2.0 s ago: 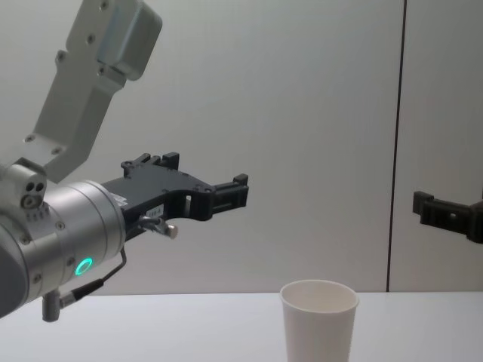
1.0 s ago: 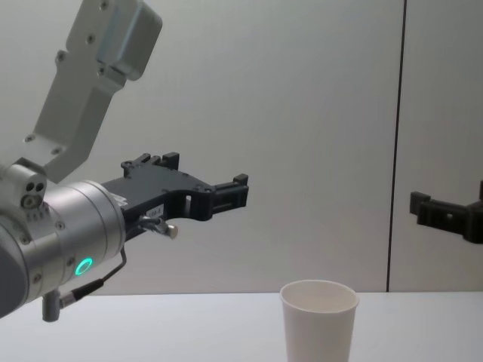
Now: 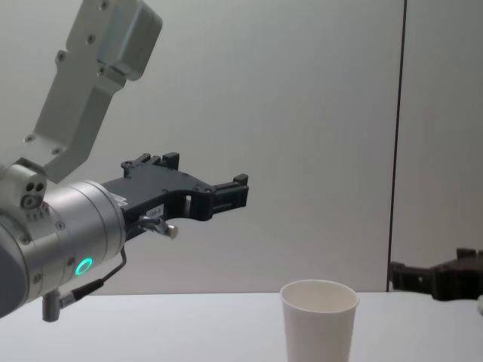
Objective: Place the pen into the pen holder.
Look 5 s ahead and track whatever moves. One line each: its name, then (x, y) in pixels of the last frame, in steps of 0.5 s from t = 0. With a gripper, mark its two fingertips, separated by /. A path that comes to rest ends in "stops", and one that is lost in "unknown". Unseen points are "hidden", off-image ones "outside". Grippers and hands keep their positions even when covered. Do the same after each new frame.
black marker with red ends: hidden hidden hidden hidden hidden hidden hidden hidden (414, 338) (419, 283) (398, 241)
right gripper: (395, 271)/(463, 256) (397, 305)/(467, 294) (399, 343)/(474, 332) (398, 360)/(475, 360) outside outside outside outside (413, 338)/(432, 336) (408, 276)/(428, 272) (384, 232)/(404, 227)

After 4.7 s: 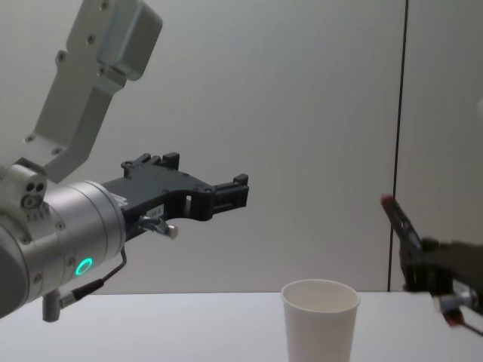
black marker with red ends: (420, 261) (382, 227) (344, 194) (314, 184) (302, 209) (300, 244) (300, 292) (304, 321) stops
right gripper: (406, 252)/(426, 247) (370, 219)/(389, 214) (333, 187)/(352, 181) (304, 178)/(321, 172) (292, 202)/(309, 196) (289, 220)/(309, 213) (282, 228)/(315, 216) (274, 230)/(329, 211) (299, 213)/(361, 197) (357, 199)/(426, 189) (407, 199)/(477, 194)

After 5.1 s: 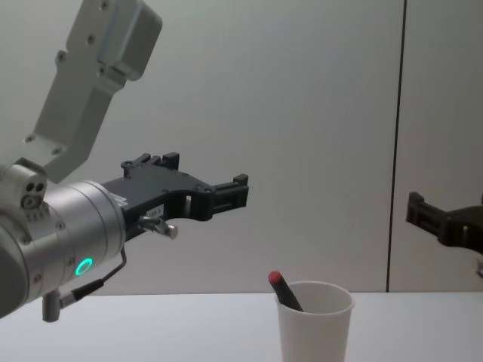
left gripper: (173, 160)/(241, 182) (173, 160)/(241, 182) (168, 195)/(236, 211) (164, 229)/(230, 239) (165, 281)/(224, 290) (169, 334)/(221, 343) (177, 360)/(225, 360) (179, 360)/(223, 360) (176, 360)/(220, 360) (177, 360)/(216, 360) (199, 360)/(215, 360)
right gripper: (414, 200)/(481, 196) (426, 204)/(481, 201) (428, 205)/(481, 202) stops

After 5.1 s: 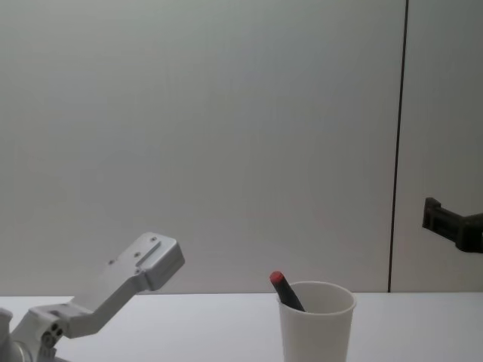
black and clear click pen: hidden hidden hidden (167, 314) (149, 255) (154, 204) (169, 170) (184, 153) (188, 145) stops
left gripper: (204, 360)/(215, 360) (208, 360)/(216, 360) (168, 360)/(178, 360) (134, 336)/(146, 341) (114, 280)/(127, 289) (116, 232)/(128, 241) (127, 200)/(139, 210) (140, 184)/(150, 196) (145, 177)/(154, 190) stops
right gripper: (431, 206)/(481, 203) (431, 206)/(481, 203) (431, 206)/(481, 203) (431, 206)/(481, 203) (431, 206)/(481, 203) (431, 206)/(481, 203) (431, 206)/(481, 203) (431, 206)/(481, 203) (431, 206)/(481, 203) (421, 202)/(481, 199) (398, 193)/(465, 189)

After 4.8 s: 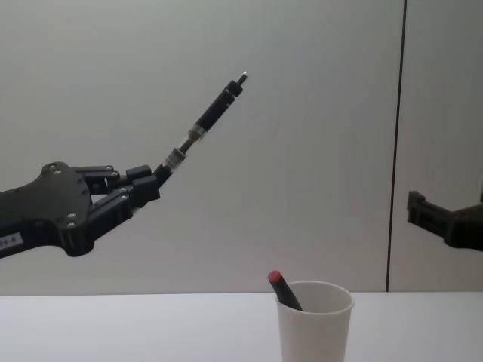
left gripper: (146, 173)/(155, 187) (146, 173)/(155, 187) (146, 173)/(155, 187) (146, 173)/(155, 187) (146, 173)/(155, 187) (146, 173)/(155, 187) (146, 173)/(155, 187) (146, 173)/(155, 187) (146, 173)/(155, 187) (146, 171)/(155, 185) (145, 167)/(162, 194)
right gripper: (414, 200)/(481, 196) (374, 182)/(438, 177) (334, 164)/(394, 158) (289, 141)/(344, 139) (243, 113)/(291, 122) (222, 101)/(257, 116) (203, 100)/(237, 114) (187, 99)/(220, 112) (188, 101)/(210, 109) (188, 97)/(201, 102) (190, 93)/(203, 98)

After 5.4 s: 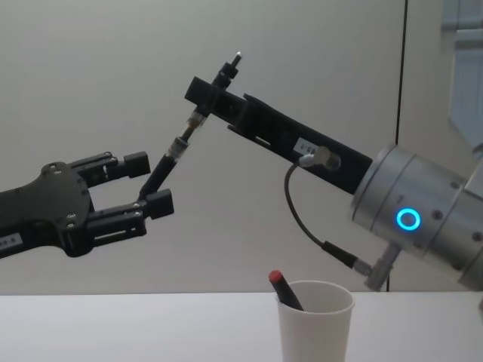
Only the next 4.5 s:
black and clear click pen: (188, 132) (201, 135) (235, 146) (279, 162) (322, 178) (334, 219) (325, 277) (322, 314) (326, 319) (330, 324)
right gripper: (192, 90)/(205, 95) (204, 94)/(217, 97) (234, 109)/(248, 110) (274, 129)/(288, 129) (313, 149)/(327, 148) (322, 169)/(339, 165) (309, 188)/(333, 182) (298, 200)/(331, 191) (289, 199)/(337, 187) (279, 199)/(343, 183)

